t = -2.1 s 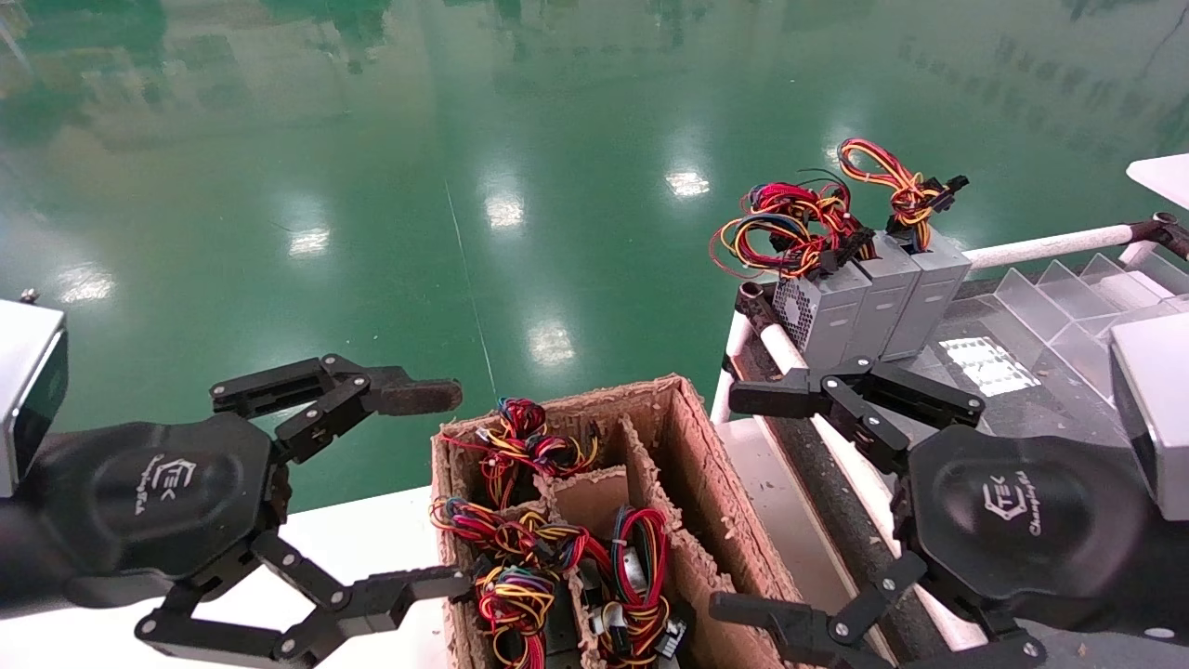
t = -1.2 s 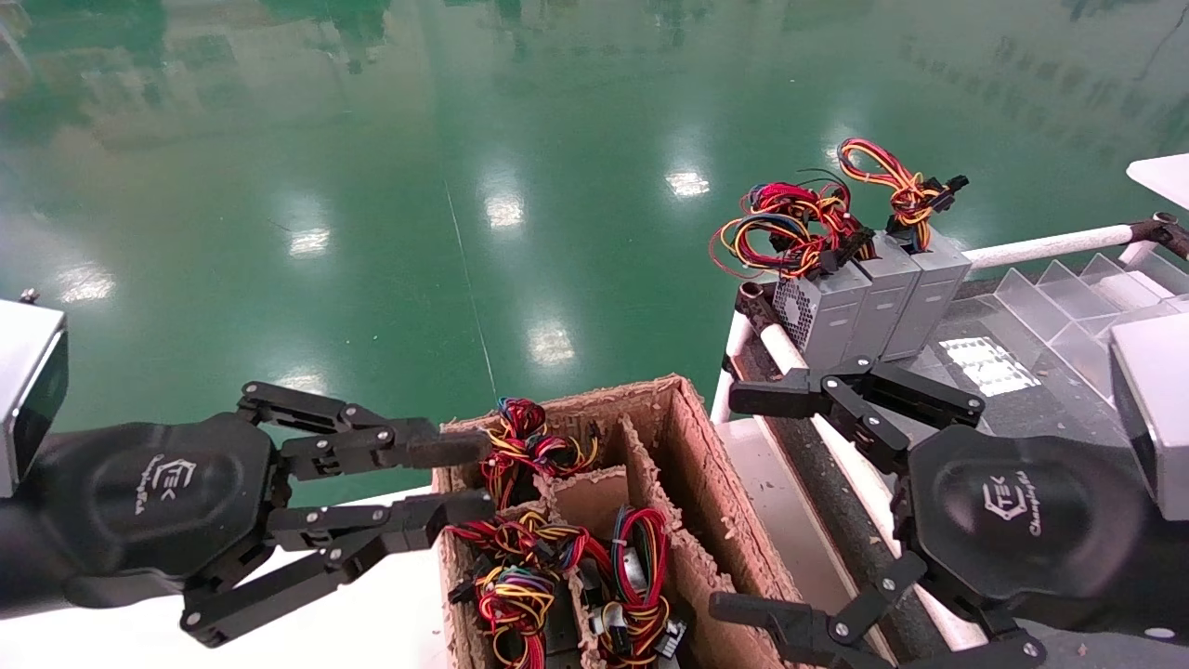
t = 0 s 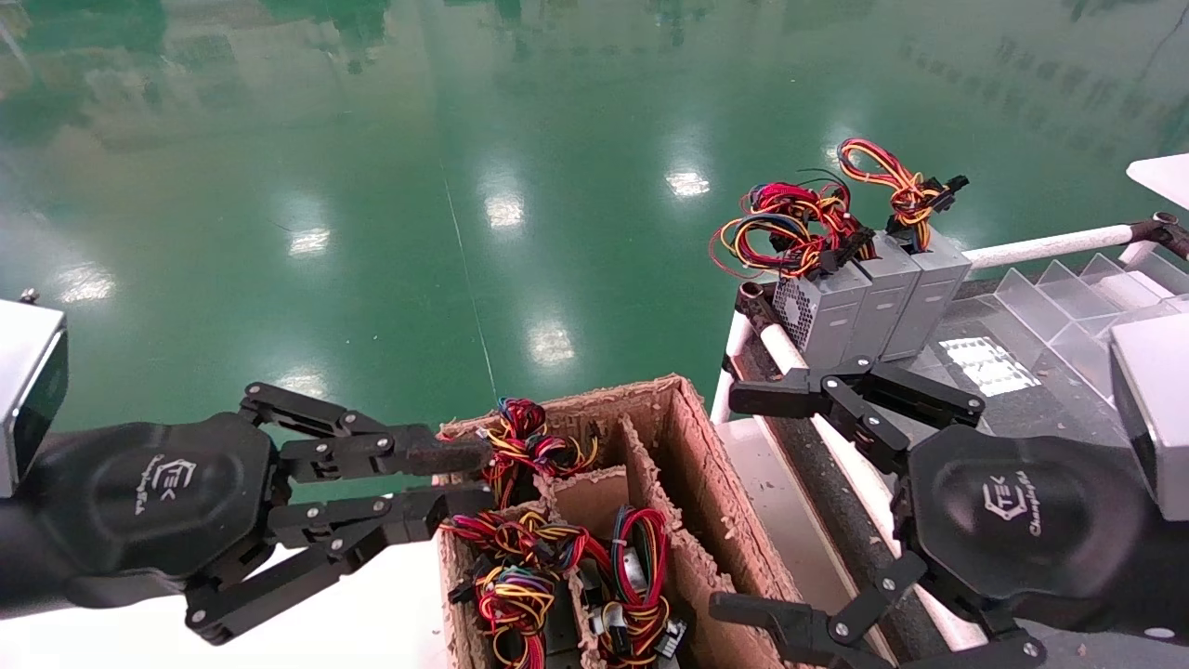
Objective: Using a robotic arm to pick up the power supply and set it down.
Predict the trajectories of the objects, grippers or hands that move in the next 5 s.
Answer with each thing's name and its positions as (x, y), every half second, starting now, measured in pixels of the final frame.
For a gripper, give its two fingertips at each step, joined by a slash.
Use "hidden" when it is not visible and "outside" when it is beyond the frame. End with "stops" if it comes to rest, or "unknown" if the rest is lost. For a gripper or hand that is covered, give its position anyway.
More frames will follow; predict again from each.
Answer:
grey power supply with coloured cables: hidden hidden hidden hidden hidden hidden hidden hidden (529, 654) (571, 614) (640, 547)
robot's left gripper: (289, 488)/(292, 465) (276, 521)/(289, 437) (244, 568)/(273, 406) (223, 591)/(262, 394) stops
robot's right gripper: (650, 544)/(677, 387) (625, 568)/(654, 432) outside/(542, 573) outside outside outside outside outside (402, 662)/(407, 648) (502, 508)/(505, 493) (593, 351)/(596, 338)

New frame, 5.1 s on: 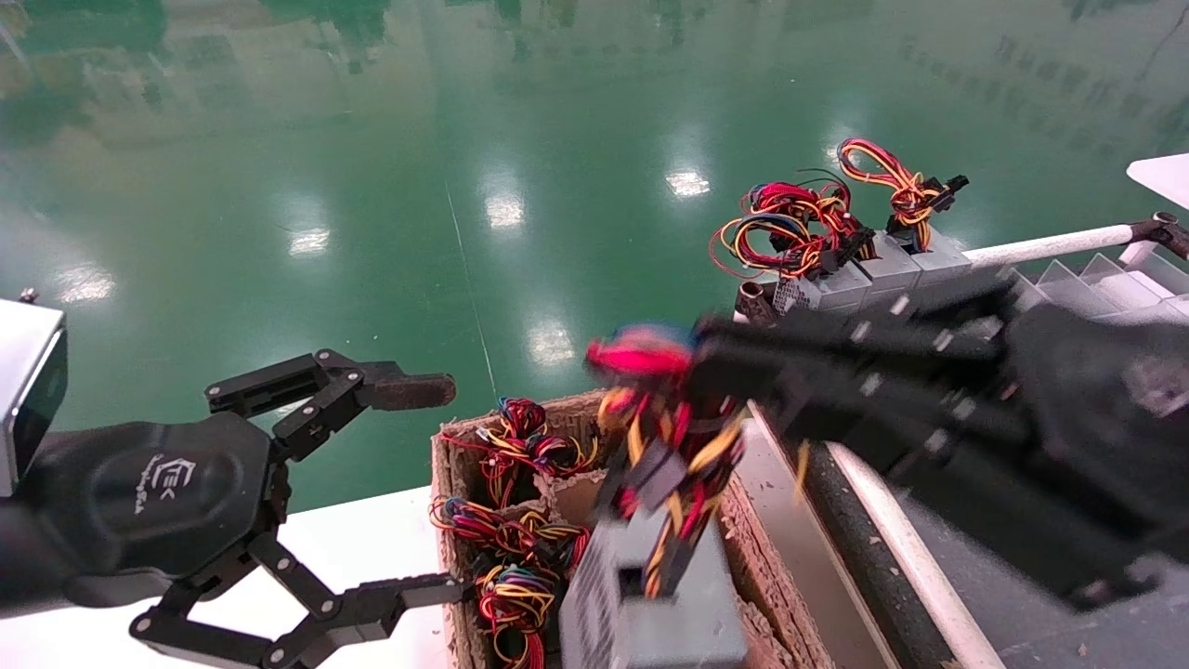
grey power supply with coloured cables: (654, 533) (801, 420) (966, 338) (979, 359) (937, 368) (906, 340) (876, 312) (870, 307) (879, 316) stops
robot's right gripper: (623, 299)/(625, 285) (863, 99)/(866, 90) (1050, 87)/(1055, 81) (1023, 167)/(1027, 162) (942, 181)/(946, 177) (893, 152)/(896, 149) (864, 116)/(868, 112) (854, 125)/(857, 122) (857, 138)/(861, 134) (845, 133)/(861, 119) (829, 135)/(866, 99)

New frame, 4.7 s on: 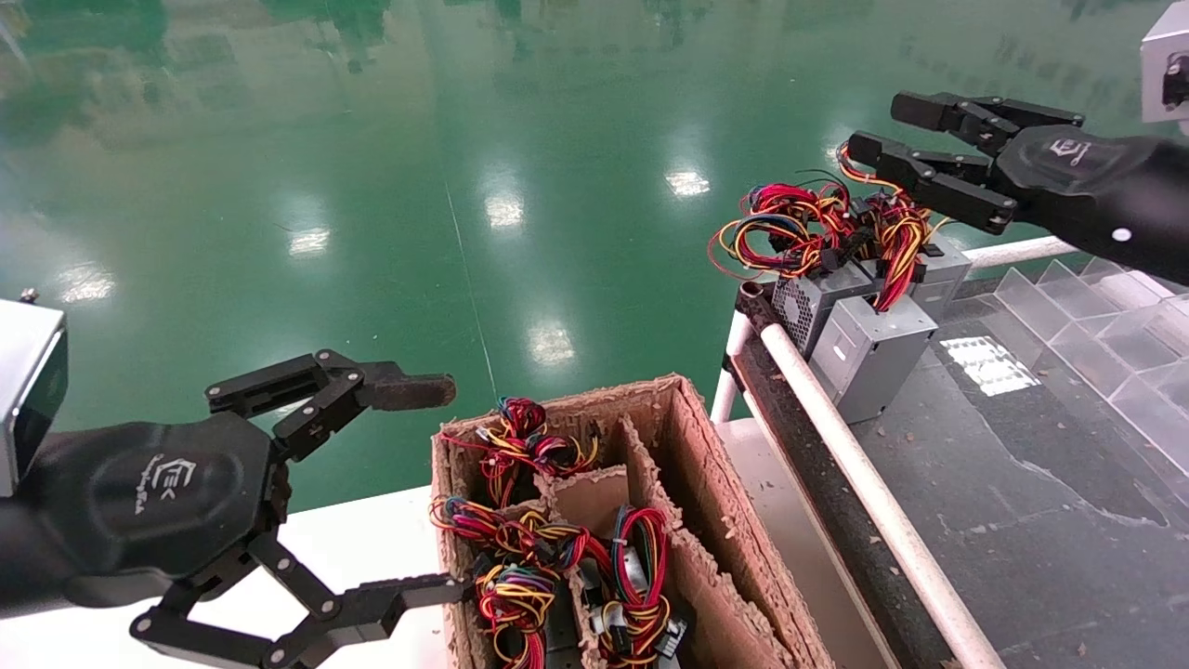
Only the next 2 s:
robot's right gripper: (839, 124)/(863, 102) (820, 155)/(863, 107) (785, 222)/(831, 149) (729, 331)/(767, 231) (659, 519)/(686, 366)

